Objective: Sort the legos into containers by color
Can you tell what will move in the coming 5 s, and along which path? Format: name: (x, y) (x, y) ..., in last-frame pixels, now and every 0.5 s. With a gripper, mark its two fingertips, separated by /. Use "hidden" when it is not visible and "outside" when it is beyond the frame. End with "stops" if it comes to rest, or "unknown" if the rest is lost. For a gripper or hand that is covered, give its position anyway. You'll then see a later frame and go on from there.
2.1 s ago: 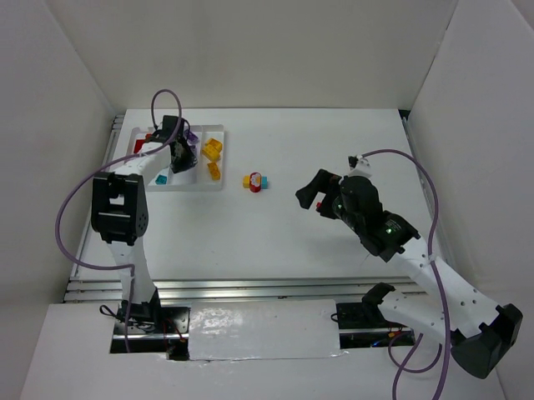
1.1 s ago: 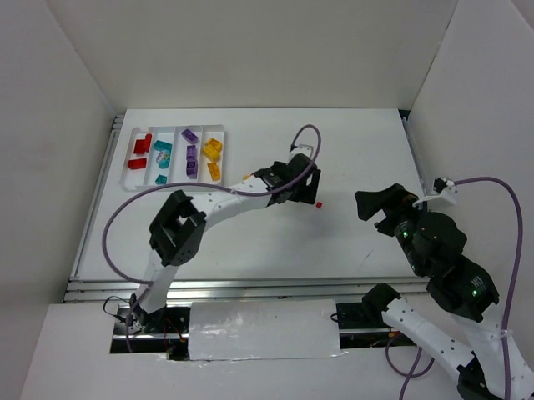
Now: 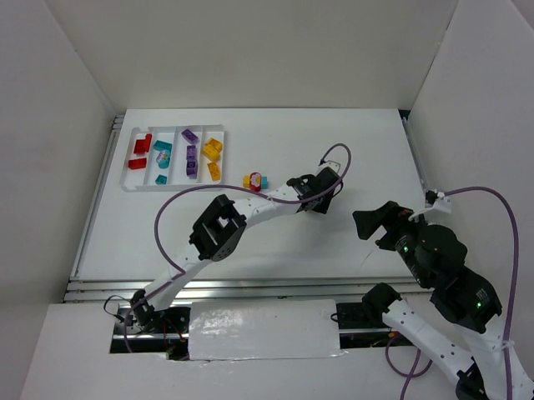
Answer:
tiny red lego piece: hidden hidden hidden hidden hidden (127, 175) (137, 174) (138, 174) hidden hidden hidden
robot's left gripper: (311, 202)/(323, 206) (315, 202)/(324, 205) (315, 203)/(319, 205) (261, 157)/(267, 158) (143, 157)/(147, 154) (123, 176)/(126, 172) (119, 179)/(134, 162) (128, 152)/(149, 132) (150, 199)/(179, 192) (160, 203)/(188, 198) (162, 203)/(189, 199)
robot's right gripper: (354, 209)/(381, 216) (353, 210)/(380, 217) (354, 210)/(380, 217) (353, 211)/(379, 217) (344, 213)/(369, 217) (334, 214)/(360, 217) (327, 214)/(354, 216) (298, 208)/(325, 211) (255, 176)/(281, 178) (242, 167)/(267, 167) (248, 185)/(273, 182)

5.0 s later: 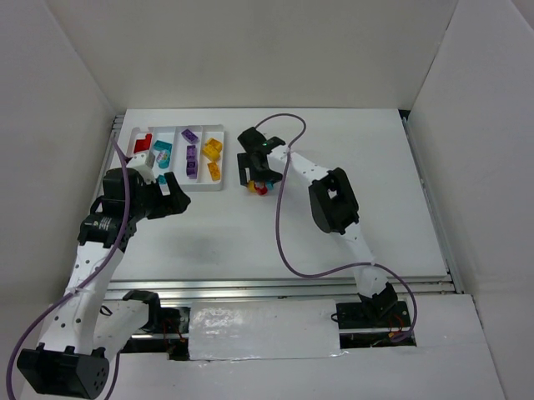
small yellow lego brick: (252, 186) (258, 198) (267, 193) (269, 187) hidden hidden (259, 195) (257, 195) (259, 204) (259, 209) (258, 211)
red rounded lego with flower print: (260, 186) (267, 198) (276, 194) (279, 189) (276, 190) (276, 192) (275, 198) (270, 200) (272, 211) (272, 217) (272, 220)
small teal lego brick: (269, 184) (275, 196) (285, 197) hidden hidden hidden (284, 206) (278, 209) (280, 222) (281, 228) (282, 230)
robot's left gripper: (162, 203)/(189, 199) (162, 204)/(190, 199) (200, 210)/(219, 207) (257, 211)/(269, 213) (265, 197)/(276, 200) (272, 197)/(276, 198) (269, 199)/(274, 201) (266, 203)/(270, 207) (269, 213)/(270, 218) (266, 209)/(269, 221) (259, 207)/(264, 222)
robot's right gripper: (248, 185)/(273, 182) (254, 195)/(278, 193) (262, 189)/(288, 193) (267, 175)/(291, 186) (260, 180)/(285, 190) (258, 180)/(283, 190) (258, 184)/(283, 193) (268, 201)/(283, 198) (272, 212)/(274, 206) (272, 218)/(274, 210) (272, 222)/(273, 214)

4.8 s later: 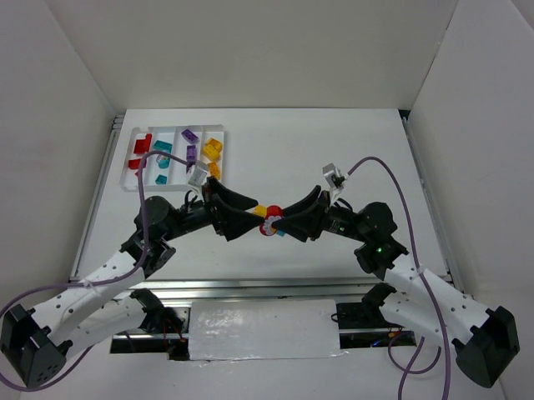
small yellow lego brick: (259, 212) (256, 211) (253, 210) (244, 200) hidden (210, 170) (210, 179) stops
red rounded lego with flower print: (271, 220) (273, 220) (275, 219) (282, 218) (288, 219) (288, 223) (285, 225) (281, 229) (282, 231) (282, 231) (278, 227)
small teal lego brick: (281, 231) (284, 230) (286, 229) (291, 228) (297, 230) (297, 233) (295, 234) (293, 237) (294, 240) (294, 236) (296, 230)
robot's left gripper: (257, 202)/(263, 218) (264, 217)/(265, 224) (257, 211)/(260, 220) (224, 165)/(234, 165) (204, 157)/(215, 154) (194, 163)/(217, 156) (213, 168)/(234, 165) (268, 215)/(272, 234) (281, 232)/(280, 243) stops
robot's right gripper: (273, 221)/(274, 213) (272, 224)/(273, 216) (278, 221)/(279, 214) (284, 216)/(287, 210) (291, 221)/(295, 215) (289, 223)/(292, 218) (286, 223)/(290, 218) (284, 231)/(284, 224) (284, 232)/(283, 225) (285, 238)/(285, 224) (289, 238)/(289, 228)

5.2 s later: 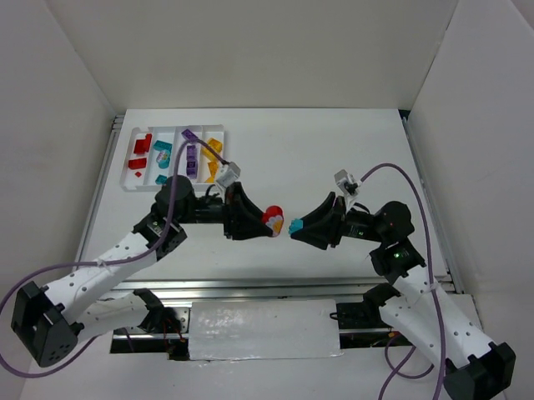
red rounded lego with flower print: (273, 221) (169, 127) (133, 169) (133, 172) (133, 176) stops
small teal lego brick: (296, 227) (303, 213) (305, 216) (304, 218) (302, 220) (300, 223) (299, 228) (297, 232) (288, 227) (285, 225) (285, 217)
robot's left gripper: (271, 220)/(271, 230) (168, 137)/(179, 132) (129, 175)/(137, 167) (129, 179)/(137, 171) (125, 179)/(140, 164) (223, 170)/(242, 182) (256, 197)/(261, 234) (285, 206)/(286, 248) (292, 211)/(292, 245) (292, 212)/(292, 244) (294, 217)/(294, 235)
robot's right gripper: (291, 232)/(292, 223) (298, 216)/(302, 212) (299, 220)/(304, 216) (298, 223)/(302, 219) (297, 223)/(301, 219) (294, 227)/(297, 223) (297, 230)/(295, 231) (296, 232)/(291, 234) (285, 226)/(281, 229) stops

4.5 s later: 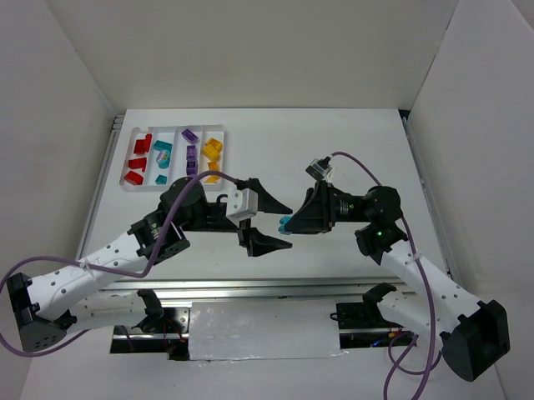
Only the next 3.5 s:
small teal lego brick: (285, 225) (285, 217) (285, 209) hidden (151, 167) stops
robot's left gripper: (292, 211)/(292, 245) (294, 217)/(294, 235) (287, 201)/(291, 217) (169, 140)/(181, 135) (144, 168)/(154, 162) (141, 175)/(161, 160) (126, 148)/(154, 129) (94, 213)/(128, 197)
robot's right gripper: (284, 225)/(280, 228) (285, 227)/(281, 229) (293, 216)/(282, 221) (298, 205)/(306, 213) (300, 215)/(311, 219) (299, 215)/(309, 219) (321, 189)/(344, 191) (409, 204)/(440, 208)

